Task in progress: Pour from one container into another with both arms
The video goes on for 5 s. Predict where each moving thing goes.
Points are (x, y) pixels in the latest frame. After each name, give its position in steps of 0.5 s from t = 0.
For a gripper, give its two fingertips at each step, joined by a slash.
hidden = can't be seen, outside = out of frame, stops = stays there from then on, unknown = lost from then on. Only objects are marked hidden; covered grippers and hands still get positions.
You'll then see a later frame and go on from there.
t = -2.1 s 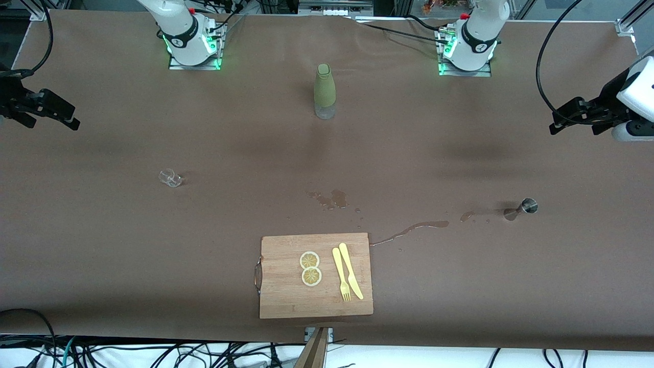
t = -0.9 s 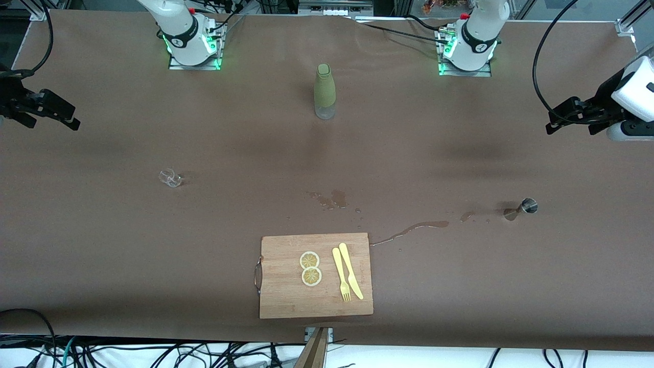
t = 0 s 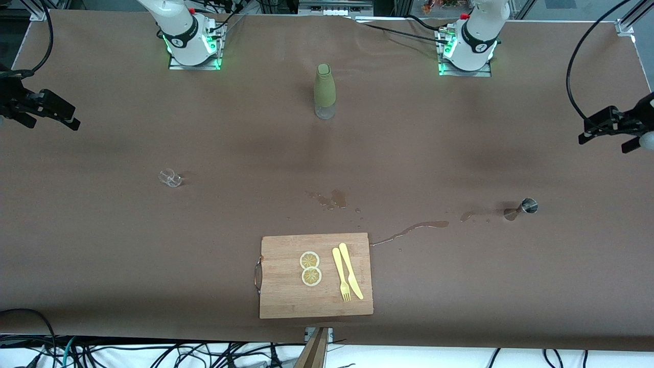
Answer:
robot's left gripper: (581, 141)/(620, 149) (591, 167)/(619, 185) (568, 179)/(585, 205) (544, 186)/(555, 215) (541, 195)/(554, 222) (523, 193)/(535, 219) (515, 199)/(528, 224) (509, 201)/(522, 226) (504, 202)/(517, 228) (500, 206)/(510, 226) (500, 215)/(501, 218)
robot's right gripper: (34, 125)/(76, 127) (40, 127)/(80, 128) (56, 131)/(96, 125) (71, 138)/(104, 119) (75, 146)/(99, 120) (89, 161)/(100, 131) (108, 178)/(111, 147) (135, 188)/(136, 159) (150, 193)/(152, 167) (158, 193)/(159, 167) (163, 191)/(165, 166)

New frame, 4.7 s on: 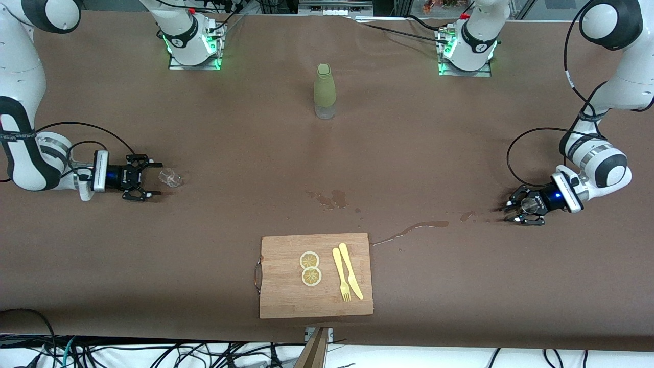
small clear glass cup: (171, 178) (171, 178) (171, 178) (171, 178) (175, 184) (187, 189) (220, 191) (253, 192) (281, 190) (308, 188) (330, 186)
metal jigger: (521, 210) (517, 209) (508, 209) (499, 210) (452, 209) (410, 207) (381, 200) (352, 194) (340, 192) (335, 191) (331, 192)
robot's left gripper: (500, 211)/(505, 222) (499, 216)/(501, 218) (498, 215)/(499, 218) (481, 216)/(482, 218) (431, 214)/(432, 217) (391, 207)/(391, 210) (347, 192)/(347, 195) (334, 190)/(334, 193) (325, 192)/(325, 194) (321, 191)/(321, 193) (314, 191)/(314, 194)
robot's right gripper: (161, 192)/(163, 166) (165, 190)/(167, 165) (170, 192)/(172, 166) (176, 190)/(177, 171) (182, 188)/(183, 175) (195, 198)/(194, 183) (216, 203)/(215, 187) (257, 200)/(259, 183) (284, 195)/(289, 179) (295, 190)/(302, 175) (302, 193)/(310, 179)

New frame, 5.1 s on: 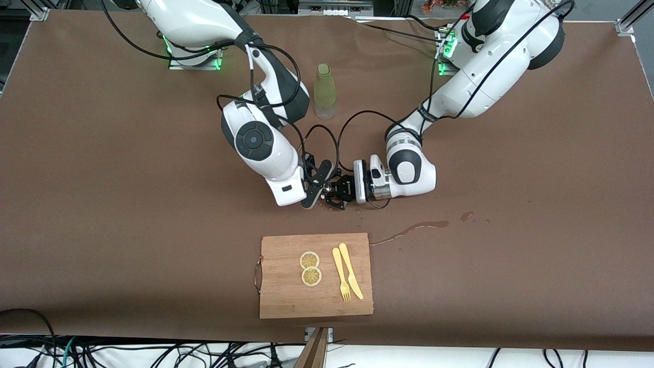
small clear glass cup: (331, 186) (332, 187) hidden hidden hidden hidden hidden hidden (250, 208) (226, 198) (195, 186)
metal jigger: (331, 192) (331, 193) (331, 194) (331, 194) (331, 194) (331, 194) (335, 197) (358, 213) (381, 229) (443, 225) (516, 217)
robot's left gripper: (312, 191)/(312, 194) (310, 191)/(310, 194) (310, 193)/(310, 195) (310, 193)/(310, 195) (310, 193)/(310, 196) (310, 193)/(310, 196) (310, 194)/(310, 196) (317, 203)/(317, 205) (358, 232)/(358, 234) (425, 245)/(425, 248) (499, 226)/(500, 228)
robot's right gripper: (303, 193)/(310, 179) (302, 193)/(309, 179) (299, 192)/(305, 178) (302, 189)/(308, 175) (304, 188)/(309, 174) (303, 189)/(308, 175) (304, 189)/(310, 175) (298, 197)/(306, 183) (268, 212)/(272, 196) (217, 206)/(216, 190) (201, 188)/(197, 174)

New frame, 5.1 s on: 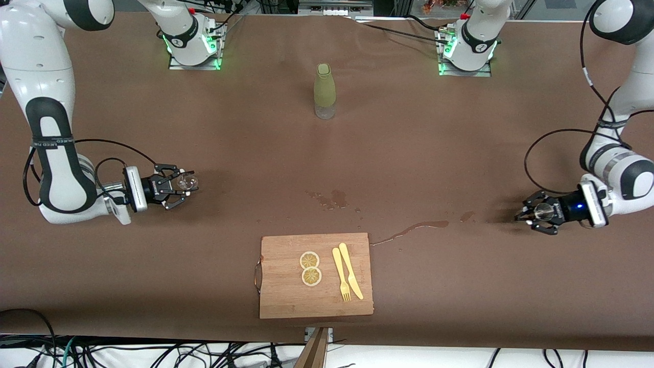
small clear glass cup: (187, 183) (174, 179) (170, 179) stops
metal jigger: (536, 215) (537, 208) (529, 207) (523, 204) stops
robot's left gripper: (514, 218)/(515, 221) (517, 212)/(518, 215) (508, 210)/(509, 213) (504, 208)/(505, 212) (503, 202)/(508, 217) (511, 196)/(520, 223) (524, 191)/(531, 218) (554, 189)/(560, 217) (587, 187)/(599, 214) (579, 179)/(601, 198) (551, 149)/(589, 156)
robot's right gripper: (198, 187)/(195, 173) (185, 183)/(181, 170) (180, 184)/(177, 171) (171, 189)/(166, 168) (156, 189)/(150, 164) (136, 188)/(129, 162) (117, 192)/(114, 163) (95, 195)/(104, 164) (82, 189)/(104, 160) (92, 177)/(123, 157) (99, 168)/(134, 158)

